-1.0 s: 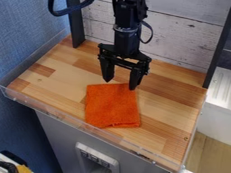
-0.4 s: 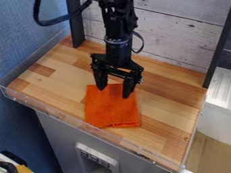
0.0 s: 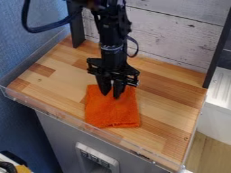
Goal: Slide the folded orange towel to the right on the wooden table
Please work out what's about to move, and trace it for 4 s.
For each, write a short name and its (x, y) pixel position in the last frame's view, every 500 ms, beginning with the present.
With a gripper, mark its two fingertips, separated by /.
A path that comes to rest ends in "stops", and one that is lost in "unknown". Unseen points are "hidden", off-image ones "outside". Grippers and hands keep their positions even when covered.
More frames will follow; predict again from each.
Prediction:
folded orange towel: (112, 105) (112, 105) (112, 105) (112, 105) (112, 105) (122, 103) (128, 103) (130, 104) (133, 104)
black robot gripper: (105, 95)/(116, 99) (105, 105)/(109, 106) (105, 105)/(109, 106) (108, 104)/(112, 105) (113, 101)/(116, 103) (127, 100)/(130, 101) (135, 99)/(141, 101) (141, 94)/(153, 98) (147, 90)/(165, 95)

